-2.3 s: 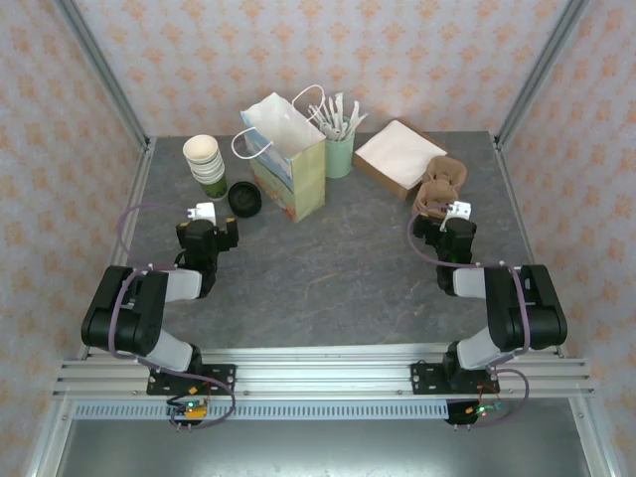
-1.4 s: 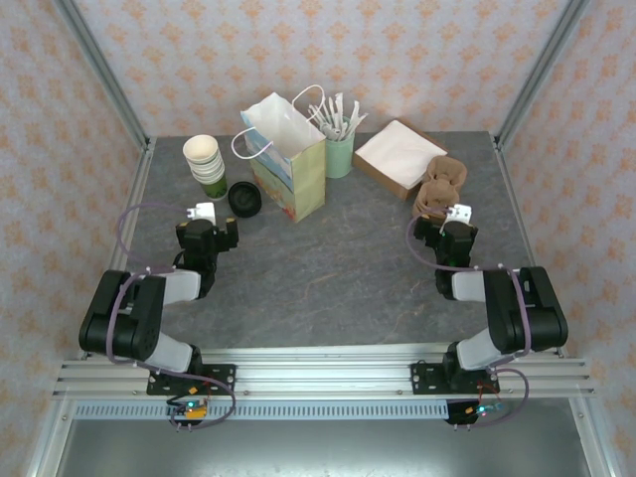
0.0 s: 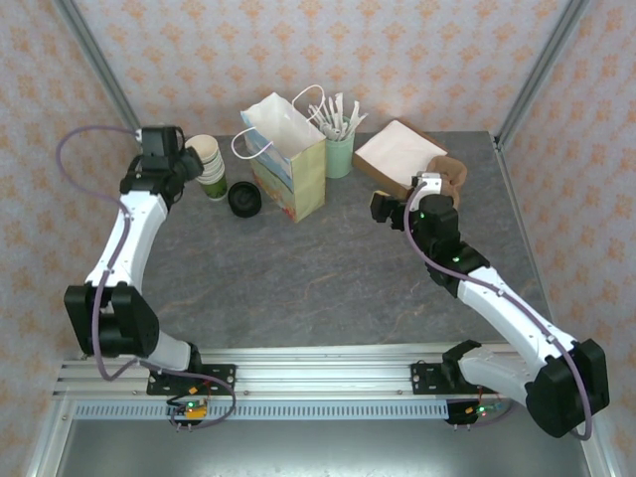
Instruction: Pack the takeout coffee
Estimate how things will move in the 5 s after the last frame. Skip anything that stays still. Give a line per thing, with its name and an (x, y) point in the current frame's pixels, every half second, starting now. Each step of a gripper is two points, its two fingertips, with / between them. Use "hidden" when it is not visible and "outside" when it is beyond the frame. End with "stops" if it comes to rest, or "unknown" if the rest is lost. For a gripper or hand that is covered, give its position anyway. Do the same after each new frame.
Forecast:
green paper cup: (203, 156) (203, 156) (203, 156) (201, 148) (198, 134) (239, 192) (280, 249) (293, 254) (306, 259) stops
robot's left gripper: (172, 169)/(190, 160) (177, 152)/(190, 145) (180, 153)/(186, 150) (182, 151)/(184, 150) (174, 129)/(174, 129) (167, 154)/(167, 154) (260, 238)/(260, 238) (292, 247)/(293, 248) (280, 243)/(295, 244) (217, 214)/(233, 209) (220, 206)/(233, 201)

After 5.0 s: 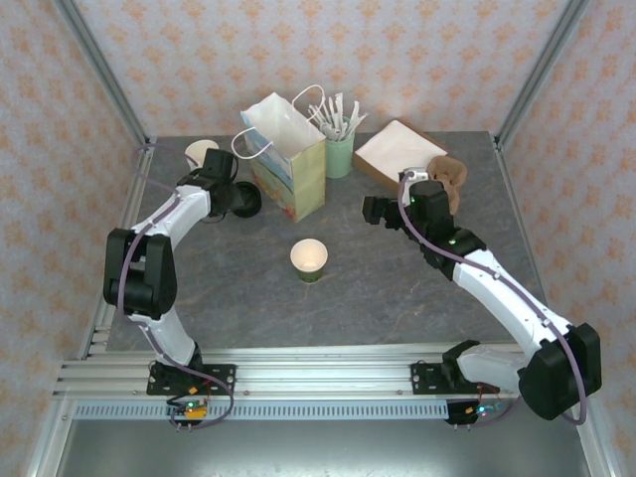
black plastic cup lid: (244, 198) (244, 198) (244, 198) (244, 197) (239, 194) (266, 199) (292, 207) (293, 206) (301, 203) (319, 199) (326, 201)
robot's left gripper: (219, 206)/(233, 201) (228, 202)/(236, 199) (228, 199)/(234, 197) (229, 199)/(233, 198) (224, 195)/(226, 194) (250, 203)/(252, 203) (279, 212)/(281, 211) (279, 210)/(280, 209) (277, 213)/(286, 211) (285, 207)/(302, 212) (313, 206)/(324, 224)
robot's right gripper: (370, 199)/(405, 199) (370, 200)/(405, 200) (370, 200)/(405, 200) (370, 200)/(405, 201) (370, 200)/(405, 201) (323, 180)/(345, 182) (304, 204)/(316, 206) (306, 206)/(313, 207) (310, 207)/(311, 207) (344, 191)/(344, 191) (340, 200)/(340, 200)

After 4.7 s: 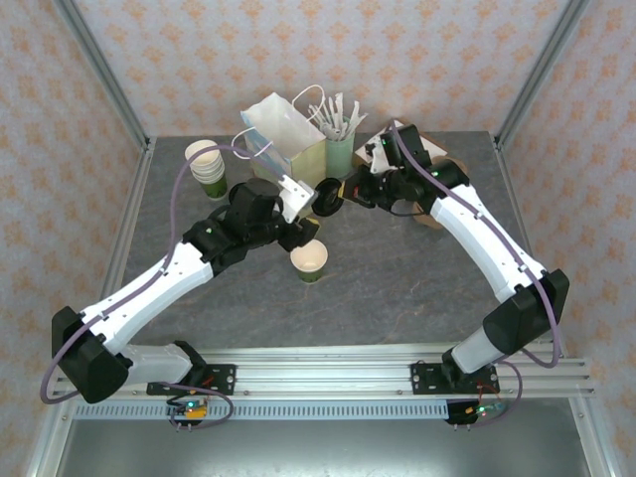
black plastic cup lid: (328, 197) (325, 203) (324, 203) (323, 197) (318, 171) (318, 166) (320, 171) (320, 171) (335, 181) (333, 208) (315, 241)
robot's left gripper: (300, 209)/(315, 222) (320, 210)/(326, 227) (329, 218)/(330, 221) (322, 209)/(323, 212) (321, 180)/(322, 181) (323, 178)/(324, 180) (325, 184)/(326, 186) (326, 184)/(327, 186) (324, 181)/(332, 192) (266, 180)/(287, 183) (212, 200)/(239, 193)
robot's right gripper: (343, 195)/(343, 195) (338, 201)/(338, 201) (338, 201)/(339, 201) (356, 183)/(375, 198) (337, 159)/(342, 184) (327, 154)/(329, 181) (322, 161)/(325, 184) (322, 165)/(325, 182) (327, 162)/(330, 179) (329, 200)/(349, 204) (305, 243)/(325, 235)

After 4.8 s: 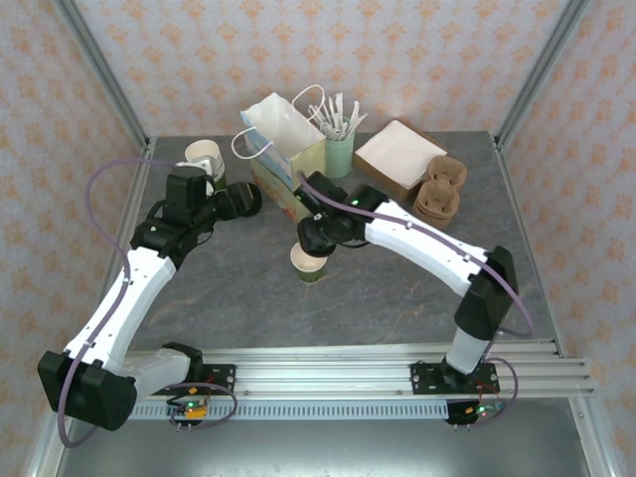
black plastic cup lid: (316, 238) (313, 246) (311, 251) stops
robot's left gripper: (219, 197)/(244, 190) (210, 200)/(237, 193) (209, 201)/(236, 194) (209, 204)/(236, 196) (211, 205)/(238, 198) (212, 206)/(239, 199) (213, 206)/(240, 199) stops
robot's right gripper: (309, 237)/(331, 232) (305, 246)/(324, 238) (302, 252)/(322, 243) stops

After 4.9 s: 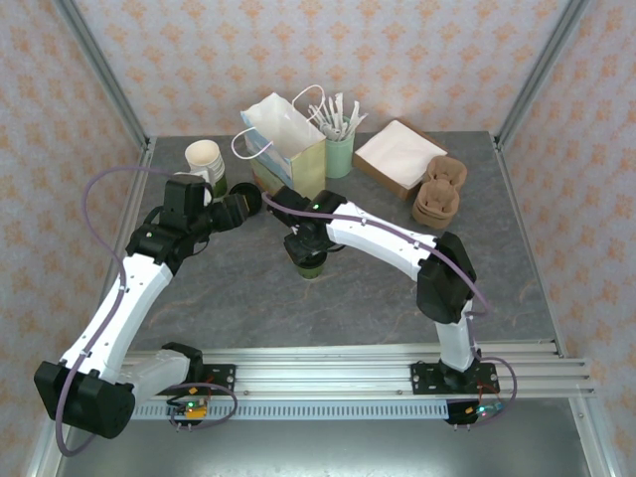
robot's left gripper: (213, 210)/(240, 204) (214, 211)/(241, 205) (217, 212)/(244, 206) (218, 212)/(244, 206) (218, 212)/(244, 206) (219, 215)/(245, 208) (219, 215)/(245, 208) (231, 216)/(257, 211) (255, 202)/(279, 200) (240, 137)/(264, 129) (260, 140)/(268, 137)
robot's right gripper: (302, 256)/(320, 245) (307, 258)/(325, 247) (307, 258)/(325, 248) (305, 258)/(327, 246) (305, 259)/(329, 245) (307, 264)/(333, 252) (304, 263)/(332, 251) (320, 239)/(351, 231) (337, 193)/(366, 193) (342, 195)/(371, 195) (347, 200)/(376, 200)

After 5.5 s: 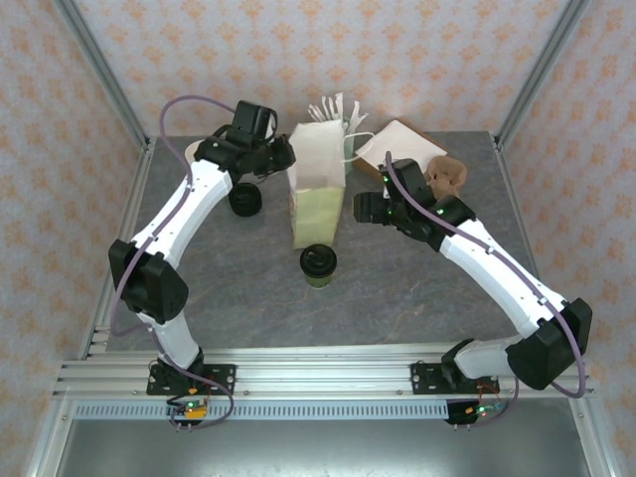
paper bag with white handles: (317, 183) (343, 197) (356, 204) stops
brown pulp cup carrier: (441, 185) (441, 185) (441, 185) (442, 184) (442, 184) (442, 184) (442, 184) (443, 182) (447, 173) (447, 144) (444, 112)
robot's left gripper: (288, 158)/(290, 157) (323, 169)/(325, 168) (325, 172)/(335, 169) (323, 159)/(341, 153) (321, 161)/(339, 156) (320, 161)/(339, 156) (320, 161)/(339, 156) (320, 161)/(339, 157) (319, 162)/(339, 157) (313, 159)/(334, 155) (301, 167)/(322, 164)
robot's right gripper: (362, 204)/(393, 203) (393, 193)/(424, 197) (445, 178)/(474, 191) (436, 180)/(456, 186) (433, 182)/(450, 187) (435, 185)/(450, 190) (436, 184)/(450, 189) (438, 184)/(449, 187) (442, 177)/(452, 180) (460, 146)/(471, 150) (421, 115)/(434, 118)

